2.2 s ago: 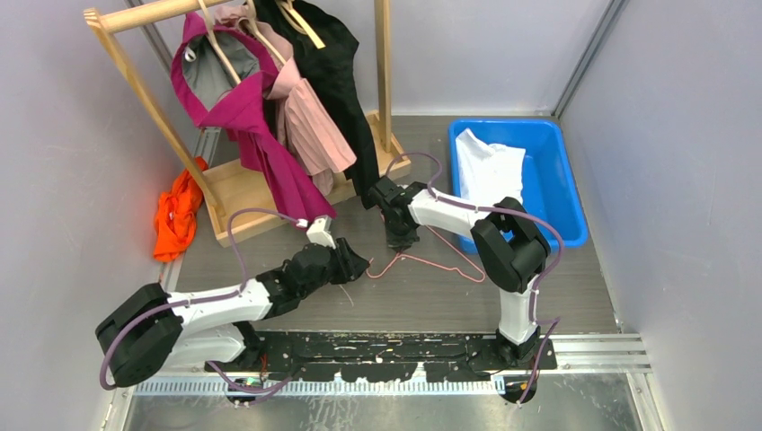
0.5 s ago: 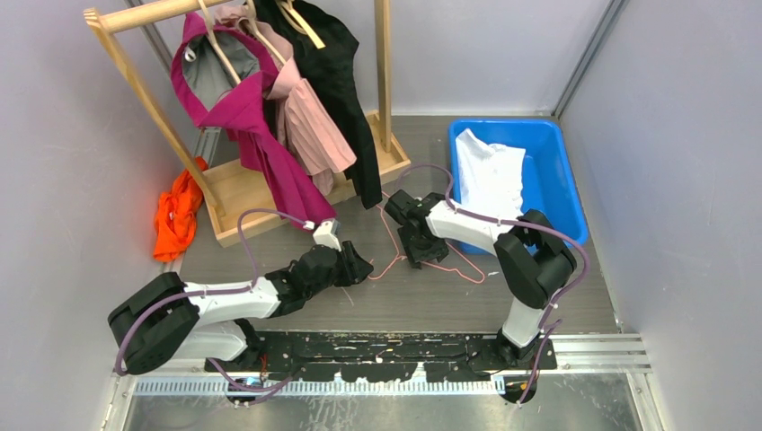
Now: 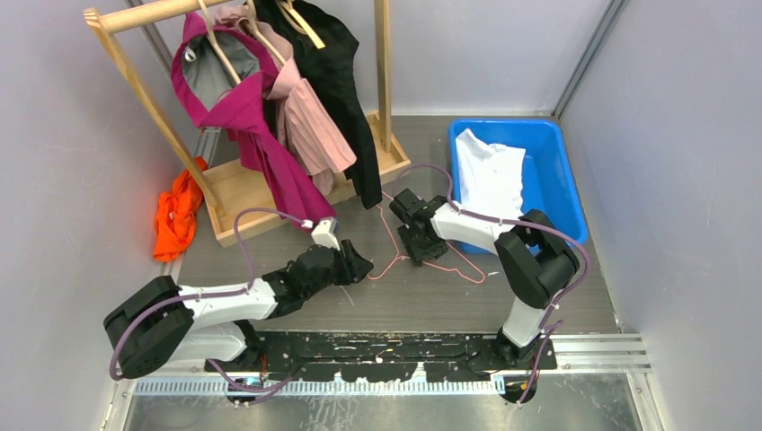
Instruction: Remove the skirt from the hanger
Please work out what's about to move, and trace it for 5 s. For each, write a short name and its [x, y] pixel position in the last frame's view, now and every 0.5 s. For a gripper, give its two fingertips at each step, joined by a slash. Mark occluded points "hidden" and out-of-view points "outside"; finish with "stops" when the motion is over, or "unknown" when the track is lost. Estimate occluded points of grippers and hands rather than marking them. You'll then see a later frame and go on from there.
pink wire hanger: [424, 243] [424, 243] [426, 251] [425, 255] [423, 258] [422, 253] stops
robot's left gripper: [359, 264]/[371, 263] [357, 260]/[368, 259] [351, 257]/[363, 256] [348, 257]/[360, 256] [350, 262]/[363, 261] [359, 251]/[372, 251] [368, 244]/[383, 244] [381, 238]/[395, 238] [389, 240]/[403, 241] [393, 238]/[407, 239] [391, 233]/[404, 233]
robot's right gripper: [420, 264]/[435, 257] [408, 263]/[421, 257] [412, 256]/[413, 256] [408, 256]/[408, 256] [406, 259]/[406, 259] [406, 249]/[406, 249] stops

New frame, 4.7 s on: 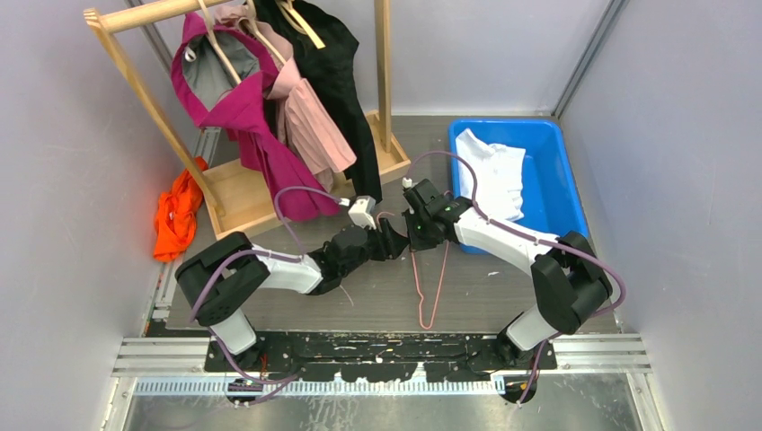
pink wire hanger: [424, 251] [423, 252] [422, 252] [417, 251] [405, 245] [397, 238] [389, 232] [384, 220] [382, 210] [381, 208] [375, 202]
robot's left gripper: [393, 236]/[406, 237] [394, 229]/[408, 229] [400, 229]/[410, 229] [409, 227]/[410, 227] [395, 222]/[396, 222] [392, 225]/[393, 225] [386, 216]/[387, 217] [375, 192]/[376, 192] [384, 188]/[385, 188] [382, 189]/[384, 190] [366, 189]/[368, 189]
robot's right gripper: [411, 250]/[411, 250] [408, 251]/[408, 251] [408, 252]/[408, 252] [407, 250]/[407, 250] [395, 245]/[417, 241] [404, 233]/[430, 227] [403, 255]/[429, 247] [387, 249]/[412, 240] [363, 262]/[388, 248] [369, 238]/[399, 231] [362, 229]/[399, 228]

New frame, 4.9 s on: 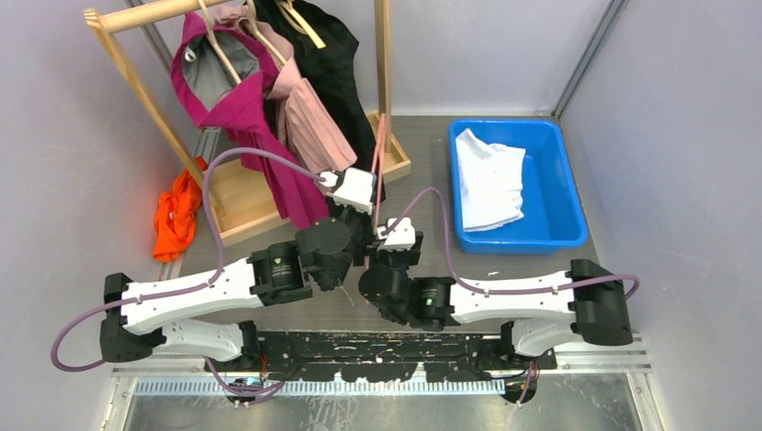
pink wire hanger: [375, 202] [372, 197] [376, 196] [396, 201] [386, 153] [382, 88] [379, 71] [370, 69] [362, 53] [355, 38] [347, 25]
robot's left gripper: [370, 190]/[372, 190] [358, 190]/[359, 191] [325, 200]/[355, 213] [305, 212]/[333, 228] [311, 215]/[341, 231] [298, 215]/[330, 230] [308, 212]/[341, 227] [320, 205]/[354, 220] [323, 198]/[358, 212] stops
robot's right gripper: [364, 231]/[400, 228] [356, 233]/[371, 232] [379, 224]/[393, 222] [375, 227]/[389, 220] [376, 174]/[390, 166] [366, 111]/[378, 102] [358, 108]/[368, 100] [346, 87]/[356, 77] [333, 70]/[343, 61] [328, 46]/[339, 36] [321, 54]/[331, 46]

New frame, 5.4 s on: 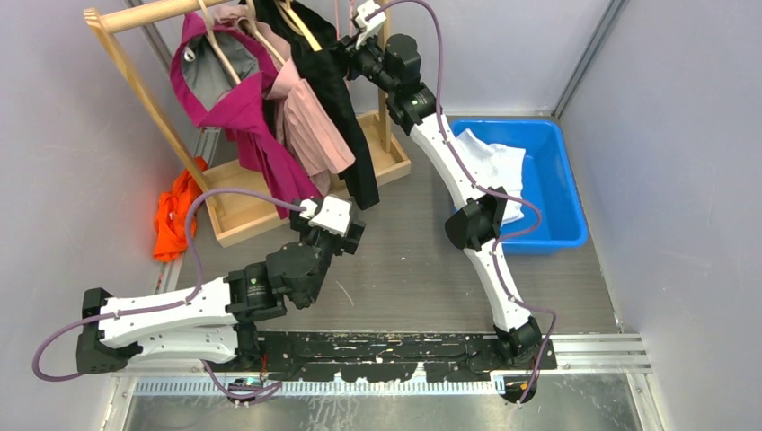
pink wire hanger: [346, 21] [351, 31] [364, 44] [376, 52] [385, 56] [395, 60] [385, 57] [363, 49] [340, 38] [284, 59] [238, 79]
robot's left gripper: [319, 197]/[355, 210] [323, 173]/[361, 182] [331, 140]/[371, 146] [354, 118]/[395, 127] [366, 120]/[401, 129] [378, 121]/[379, 121] [354, 125]/[355, 125] [330, 112]/[331, 113] [323, 120]/[324, 121] [278, 145]/[279, 146] [258, 180]/[259, 180]
robot's right gripper: [322, 52]/[332, 45] [325, 61]/[335, 53] [342, 71]/[352, 64] [359, 94]/[369, 85] [362, 108]/[372, 100] [356, 100]/[367, 90] [367, 103]/[401, 75] [401, 151]/[429, 109] [400, 117]/[437, 85] [404, 102]/[443, 81] [401, 103]/[439, 83]

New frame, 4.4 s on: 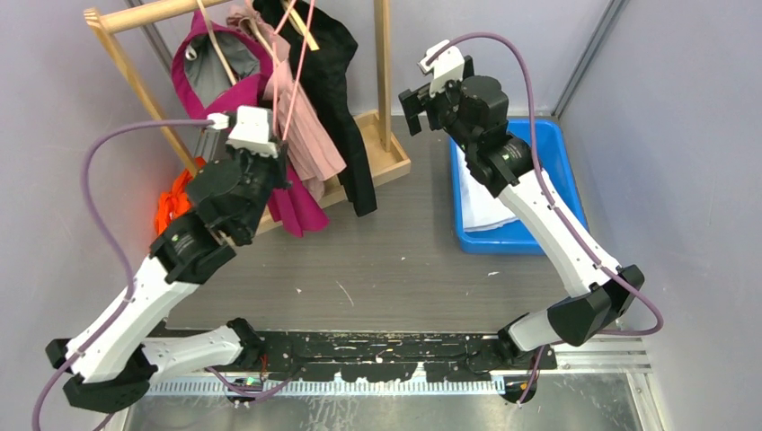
pink wire hanger: [289, 57] [243, 76] [208, 90] [162, 115] [151, 115] [177, 53] [156, 50] [163, 48] [152, 61] [144, 70] [150, 78]
robot's left gripper: [283, 140]/[285, 140] [264, 177]/[266, 177] [234, 185]/[236, 185] [198, 211]/[199, 211] [191, 205]/[193, 205] [205, 148]/[207, 148] [189, 136]/[190, 136] [197, 127]/[198, 127] [186, 143]/[187, 142] [161, 155]/[197, 141] [123, 154]/[174, 133]
robot's right gripper: [404, 104]/[442, 82] [401, 102]/[439, 82] [399, 103]/[436, 84] [391, 107]/[427, 87] [387, 106]/[422, 87] [382, 103]/[417, 83] [381, 104]/[415, 84] [378, 106]/[412, 86] [376, 108]/[409, 88] stops

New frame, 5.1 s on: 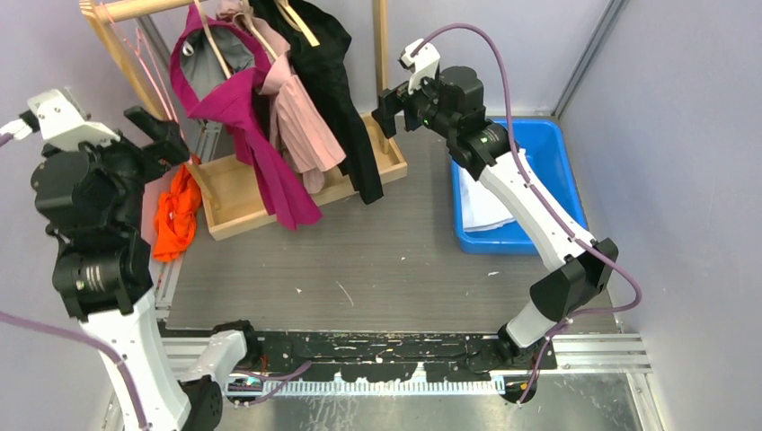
pink wire hanger: [152, 81] [149, 81] [145, 78] [145, 77] [135, 97] [143, 84] [146, 93] [145, 83] stops
magenta skirt: [242, 116] [245, 115] [259, 114] [252, 117] [246, 117] [228, 115] [218, 114] [210, 124] [220, 126] stops
wooden hanger: [213, 44] [218, 45] [224, 43] [217, 42] [212, 42] [204, 41] [193, 41] [178, 42] stops
robot's left gripper: [126, 140]/[175, 119] [198, 93]/[236, 74] [180, 70]/[224, 51] [207, 67]/[248, 51] [188, 63]/[229, 49] [203, 58]/[205, 58] [192, 65]/[193, 65] [181, 69]/[183, 69] [191, 65]/[193, 64] [178, 47]/[180, 47] [201, 101]/[203, 101]
robot's right gripper: [373, 113]/[405, 92] [376, 114]/[408, 93] [379, 112]/[411, 91] [382, 107]/[415, 86] [386, 105]/[418, 85] [386, 106]/[419, 86] [388, 111]/[420, 92] [395, 107]/[427, 90] [396, 108]/[428, 92] [396, 108]/[428, 93] [392, 112]/[421, 96]

